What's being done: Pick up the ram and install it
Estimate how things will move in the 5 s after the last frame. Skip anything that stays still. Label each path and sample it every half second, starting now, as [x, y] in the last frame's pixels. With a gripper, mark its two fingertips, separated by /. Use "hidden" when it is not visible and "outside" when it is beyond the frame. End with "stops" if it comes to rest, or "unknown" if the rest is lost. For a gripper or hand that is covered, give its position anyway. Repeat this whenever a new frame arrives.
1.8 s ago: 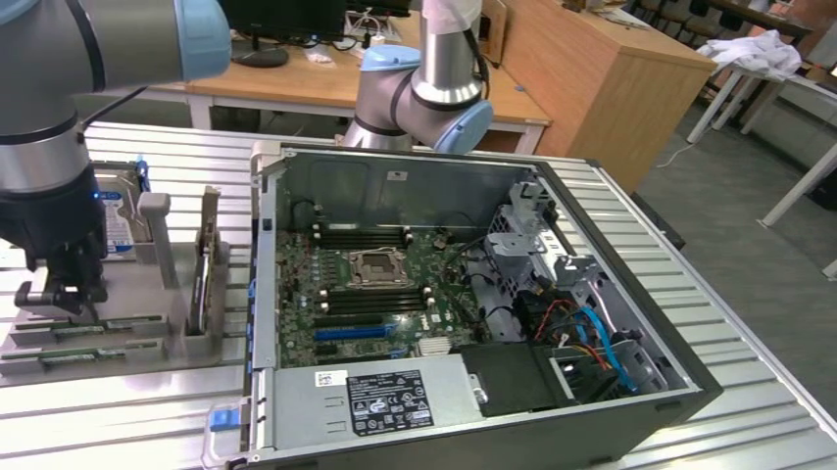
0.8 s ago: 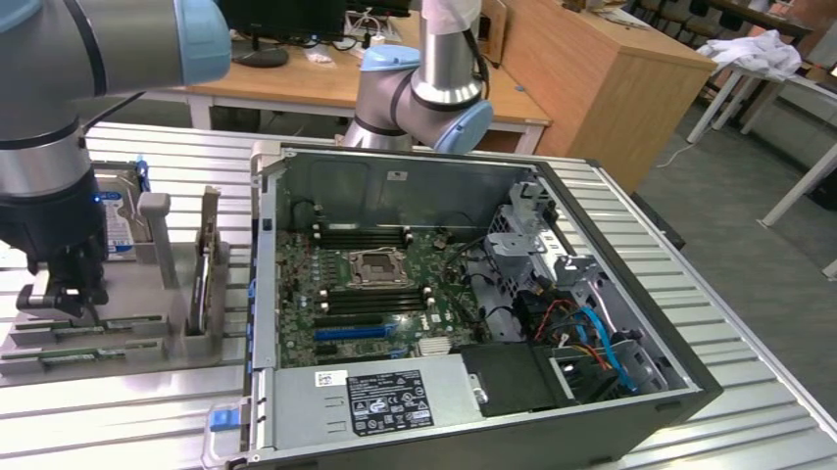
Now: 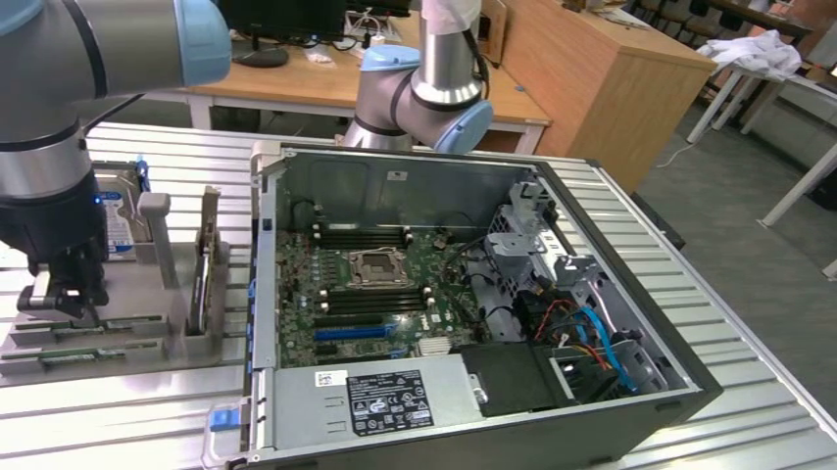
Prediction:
black robot gripper: [89, 326]/[101, 299] [89, 327]/[101, 300] [90, 328]/[102, 301] [90, 330]/[102, 302] [88, 333]/[100, 306] [86, 337]/[98, 309] [85, 340]/[96, 313] [84, 343]/[96, 316] [84, 345]/[96, 317] [87, 345]/[98, 317] [94, 345]/[105, 317]

